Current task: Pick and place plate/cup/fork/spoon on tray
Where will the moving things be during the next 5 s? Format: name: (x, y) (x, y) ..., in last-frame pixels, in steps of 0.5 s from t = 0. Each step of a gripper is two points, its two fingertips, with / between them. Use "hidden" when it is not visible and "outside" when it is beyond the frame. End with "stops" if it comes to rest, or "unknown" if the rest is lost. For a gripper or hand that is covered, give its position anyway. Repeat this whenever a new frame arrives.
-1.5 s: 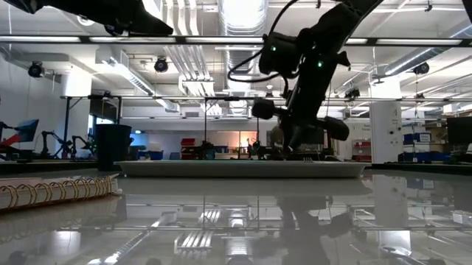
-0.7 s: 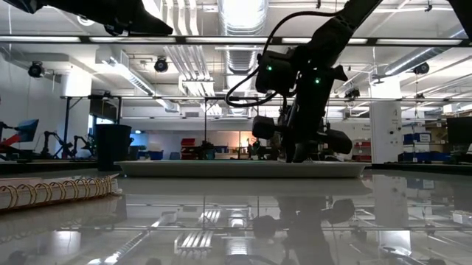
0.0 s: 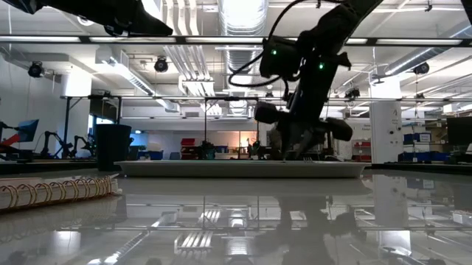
dark blue cup: (113, 147) (113, 147) (113, 147) (113, 147) (113, 147) (113, 147) (113, 147) (119, 139) (134, 118) (182, 97) (224, 85)
robot's left gripper: (166, 29)/(170, 28) (166, 30)/(170, 28) (156, 50)/(162, 48) (156, 71)/(159, 70) (140, 107)/(142, 107) (123, 115)/(129, 116) (116, 126)/(126, 127) (121, 132)/(122, 132) (148, 100)/(148, 100) (194, 55)/(194, 55) (232, 60)/(232, 60)
robot's right gripper: (284, 156)/(296, 158) (281, 115)/(287, 117) (309, 98)/(309, 98) (326, 86)/(326, 87) (326, 86)/(326, 86) (327, 87)/(327, 87) (329, 92)/(329, 92) (331, 94)/(331, 94) (336, 91)/(336, 91) (345, 64)/(345, 64) (360, 52)/(360, 52)

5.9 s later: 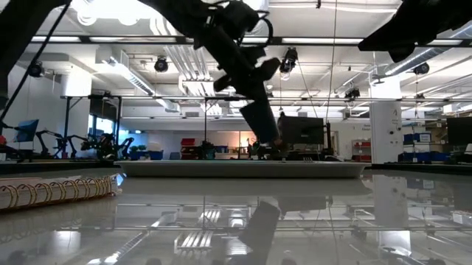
dark blue cup: (260, 121) (262, 132) (262, 137) (262, 139) (263, 141) stops
robot's left gripper: (267, 100)/(267, 100) (269, 114)/(269, 114) (266, 118)/(266, 118) (268, 115)/(268, 115) (270, 121)/(270, 121) (270, 122)/(270, 122) (268, 123)/(271, 123) (271, 120)/(275, 120) (274, 116)/(275, 116) (277, 114)/(277, 114) (279, 115)/(279, 115)

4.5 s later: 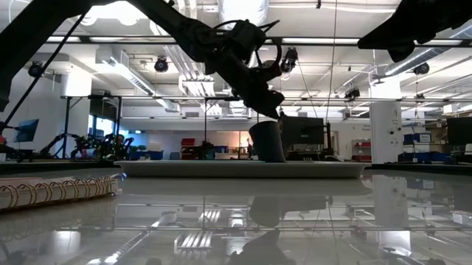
dark blue cup: (267, 143) (265, 143) (265, 143) (265, 143) (265, 143) (265, 143) (264, 143) (257, 148) (257, 151) (261, 152) (264, 153)
robot's left gripper: (277, 114)/(277, 114) (279, 115)/(279, 115) (279, 113)/(279, 113) (280, 114)/(280, 114) (280, 114)/(280, 114) (281, 114)/(281, 114) (280, 117)/(280, 117) (282, 116)/(282, 116) (243, 87)/(243, 87) (244, 104)/(246, 104) (237, 129)/(247, 124)
robot's right gripper: (360, 44)/(360, 44) (360, 44)/(360, 44) (360, 43)/(360, 44) (350, 61)/(350, 62) (302, 110)/(302, 110) (283, 140)/(283, 140) (277, 147)/(277, 147) (277, 155)/(277, 155) (280, 146)/(280, 146) (294, 100)/(294, 100) (301, 80)/(301, 80)

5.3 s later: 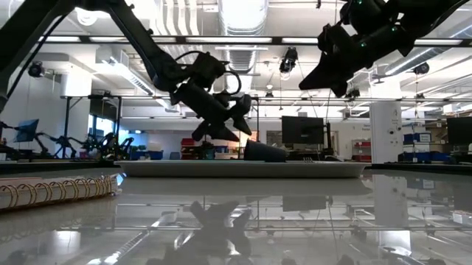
dark blue cup: (264, 153) (265, 154) (263, 153) (255, 135) (248, 113) (255, 128) (260, 138) (259, 144) (264, 145) (272, 145) (274, 146)
robot's left gripper: (240, 138)/(250, 132) (245, 145)/(255, 139) (250, 144)/(252, 143) (250, 122)/(250, 122) (247, 96)/(247, 96) (260, 104)/(260, 104) (262, 125)/(262, 125) (262, 128)/(263, 128) (269, 123)/(273, 122) (269, 116)/(274, 115) (269, 53)/(272, 51)
robot's right gripper: (300, 87)/(300, 87) (300, 87)/(300, 88) (301, 88)/(301, 88) (304, 91)/(304, 91) (314, 73)/(314, 73) (319, 74)/(319, 74) (320, 78)/(320, 79) (322, 82)/(322, 82) (322, 82)/(322, 82) (323, 84)/(323, 84) (337, 117)/(337, 117)

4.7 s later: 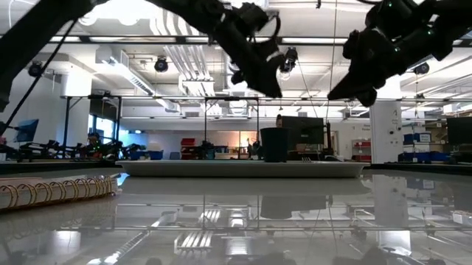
robot's left gripper: (276, 96)/(280, 95) (241, 22)/(242, 18) (140, 9)/(135, 1) (106, 30)/(99, 23) (108, 56)/(101, 51) (109, 57)/(102, 53) stops
robot's right gripper: (328, 95)/(328, 95) (339, 121)/(339, 121) (332, 78)/(332, 78) (347, 58)/(347, 59) (372, 54)/(372, 54) (386, 60)/(385, 60) (385, 65)/(385, 65) stops

